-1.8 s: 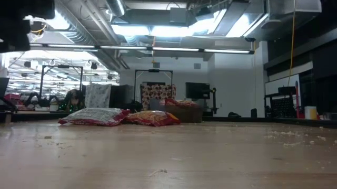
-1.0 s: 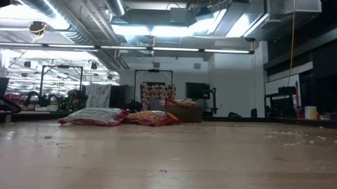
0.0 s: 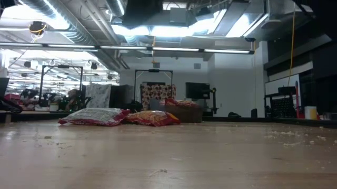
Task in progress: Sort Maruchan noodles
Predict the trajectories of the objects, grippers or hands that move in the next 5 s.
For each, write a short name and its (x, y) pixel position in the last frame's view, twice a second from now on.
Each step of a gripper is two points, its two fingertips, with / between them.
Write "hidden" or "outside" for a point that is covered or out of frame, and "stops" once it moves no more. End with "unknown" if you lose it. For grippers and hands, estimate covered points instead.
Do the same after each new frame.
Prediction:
red and orange noodle packet: (152, 118) (152, 118) (152, 118) (152, 105) (154, 79) (167, 79) (166, 93) (166, 97) stops
robot's right gripper: (125, 27)/(129, 29) (149, 102)/(159, 97) (147, 120)/(158, 115) (154, 114)/(156, 113) (156, 77)/(156, 77) (166, 74)/(166, 74) (164, 90)/(165, 90) (159, 91)/(167, 93) (156, 83)/(164, 85) (163, 96)/(171, 97) (143, 68)/(150, 71)

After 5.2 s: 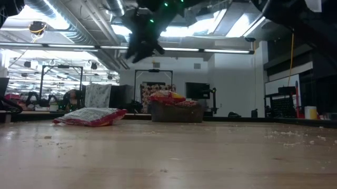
red and white noodle packet: (91, 117) (92, 117) (93, 116) (116, 95) (138, 73) (168, 72) (191, 73) (194, 76) (189, 85) (186, 93) (186, 97)
robot's left gripper: outside outside outside outside outside (4, 8)/outside (6, 9)/outside (13, 8)/outside (17, 10)/(15, 1) (20, 11)/(18, 3) (20, 11)/(19, 3)
robot's right gripper: (128, 60)/(135, 64) (98, 92)/(116, 98) (101, 117)/(118, 121) (108, 117)/(109, 117) (127, 71)/(127, 71) (178, 65)/(178, 65) (202, 62)/(202, 62) (186, 76)/(186, 76) (188, 89)/(190, 90) (181, 77)/(190, 82) (190, 83)/(199, 87)

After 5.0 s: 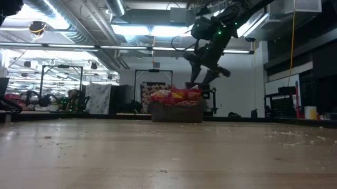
robot's left gripper: (20, 11)/(19, 3) (24, 10)/(22, 2) (26, 9)/(25, 2) outside outside outside outside outside outside (46, 22)/(40, 14) (18, 15)/(9, 4)
robot's right gripper: (190, 83)/(199, 87) (186, 70)/(195, 73) (181, 94)/(190, 96) (187, 42)/(194, 48) outside/(227, 0) outside/(246, 14) outside outside outside (268, 18)/(262, 32) (260, 47)/(259, 58)

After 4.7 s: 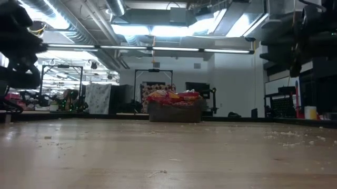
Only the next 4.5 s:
robot's left gripper: (47, 47)/(43, 40) outside outside (46, 26)/(36, 18) (55, 30)/(46, 23) stops

